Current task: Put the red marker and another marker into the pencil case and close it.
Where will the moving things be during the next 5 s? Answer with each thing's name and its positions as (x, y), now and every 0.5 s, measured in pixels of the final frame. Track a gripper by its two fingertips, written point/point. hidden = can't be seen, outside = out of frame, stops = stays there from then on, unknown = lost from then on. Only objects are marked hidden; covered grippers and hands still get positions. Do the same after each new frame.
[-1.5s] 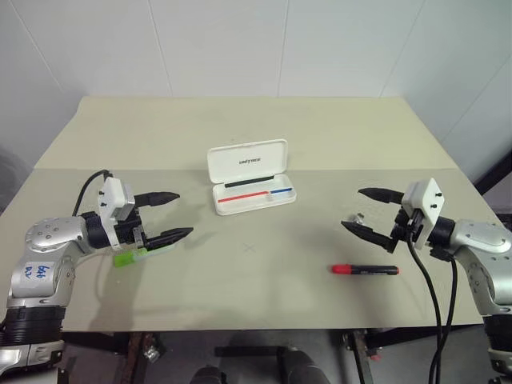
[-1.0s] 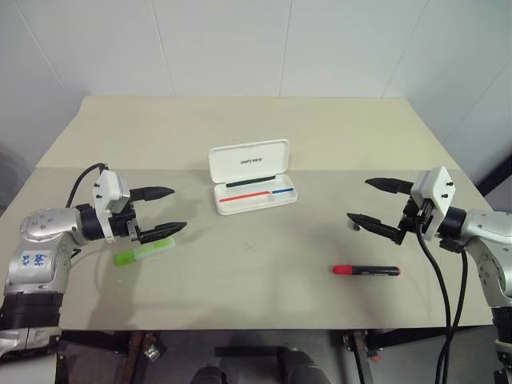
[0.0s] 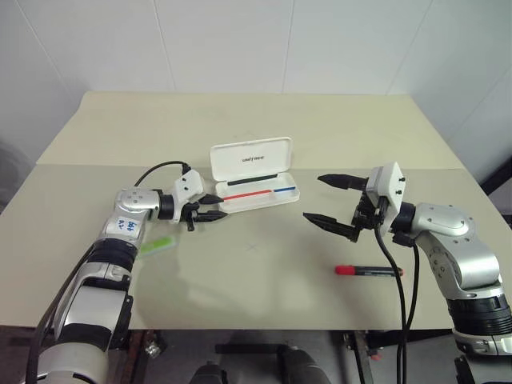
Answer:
white pencil case: (255, 176) (254, 174) (253, 172) (257, 175) (278, 198) (286, 215) (286, 222) (285, 222) (285, 222) (285, 222) (280, 222)
left gripper: (224, 200)/(228, 214) (231, 202)/(235, 212) (239, 204)/(242, 211) (243, 207)/(246, 214) (253, 229)/(255, 236) (258, 246)/(260, 254) (259, 252)/(257, 263) (266, 245)/(264, 272) (246, 231)/(243, 269) (202, 219)/(197, 259) (200, 217)/(194, 257)
right gripper: (318, 178)/(303, 214) (321, 176)/(305, 212) (324, 175)/(307, 211) (329, 175)/(311, 212) (345, 193)/(328, 226) (359, 204)/(341, 236) (362, 203)/(342, 235) (357, 204)/(339, 237) (359, 219)/(349, 254) (364, 243)/(365, 277) (361, 257)/(363, 274)

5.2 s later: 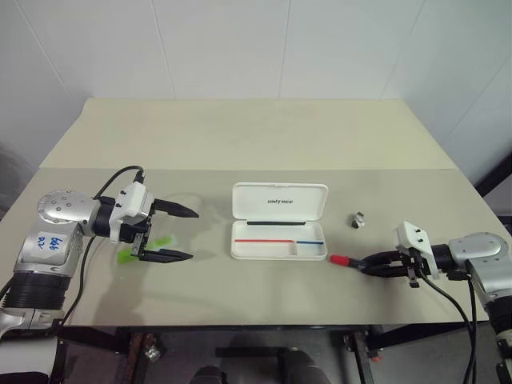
white pencil case: (279, 222) (279, 222) (279, 222) (279, 222) (279, 222) (285, 223) (290, 223) stops
red-capped black marker: (362, 265) (334, 248) (306, 234) (282, 231) (280, 234) (285, 234) stops
green highlighter: (146, 250) (146, 250) (146, 250) (144, 250) (142, 250) (149, 248) (155, 246) (161, 244) (192, 236) (240, 225) (261, 235)
small grey pencil sharpener: (358, 220) hidden hidden hidden hidden hidden (367, 223) stops
left gripper: (199, 216)/(194, 256) (202, 218)/(197, 258) (204, 221)/(200, 260) (206, 226)/(204, 265) (196, 226)/(194, 266) (168, 230)/(170, 264) (151, 236)/(154, 260) (158, 239)/(162, 253) (187, 230)/(190, 245) (236, 218)/(238, 235) (256, 228)/(258, 245)
right gripper: (362, 260)/(361, 270) (333, 243)/(332, 254) (304, 228)/(303, 239) (280, 223)/(280, 238) (282, 221)/(286, 258) (301, 220)/(300, 260) (316, 220)/(311, 260) (320, 222)/(315, 262) (323, 224)/(318, 263) (332, 227)/(324, 265) (338, 227)/(326, 264)

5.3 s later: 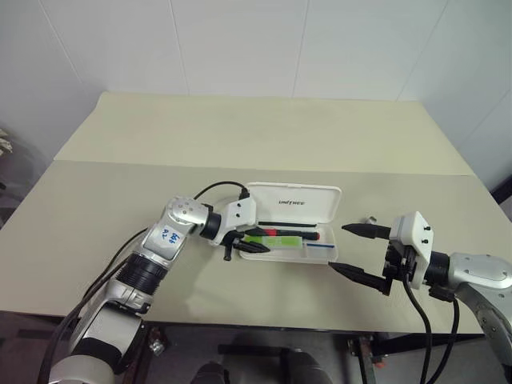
small grey pencil sharpener: (369, 224) (369, 224) (369, 224) (367, 223) (365, 222) (371, 213) (323, 226) (315, 250) (319, 251) stops
left gripper: (268, 234)/(270, 250) (275, 233)/(275, 259) (273, 225)/(272, 261) (256, 219)/(255, 258) (246, 211)/(246, 251) (243, 210)/(244, 250) (243, 214)/(242, 256) (235, 225)/(234, 265) (234, 224)/(233, 264) (230, 221)/(229, 257) (214, 221)/(214, 234)
right gripper: (341, 227)/(328, 263) (341, 226)/(327, 262) (354, 217)/(332, 243) (369, 214)/(346, 229) (370, 214)/(356, 226) (378, 210)/(367, 215) (324, 222)/(321, 232) (315, 244)/(313, 255) (315, 228)/(315, 256) (322, 214)/(320, 252) (337, 194)/(330, 234)

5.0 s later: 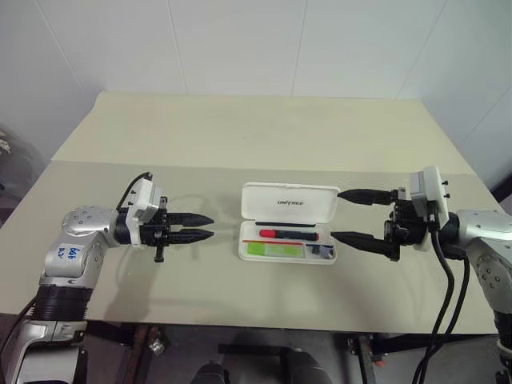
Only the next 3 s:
white pencil case: (291, 224) (291, 224) (289, 226) (290, 241) stops
left gripper: (214, 221)/(214, 234) (223, 183)/(224, 187) (255, 182)/(255, 187) (257, 218)/(258, 222) (266, 238)/(266, 242) (249, 218)/(250, 227) (226, 195)/(229, 210)
right gripper: (337, 194)/(330, 234) (339, 193)/(329, 230) (337, 195)/(325, 230) (350, 198)/(338, 232) (349, 201)/(334, 236) (349, 202)/(335, 237) (351, 206)/(338, 239)

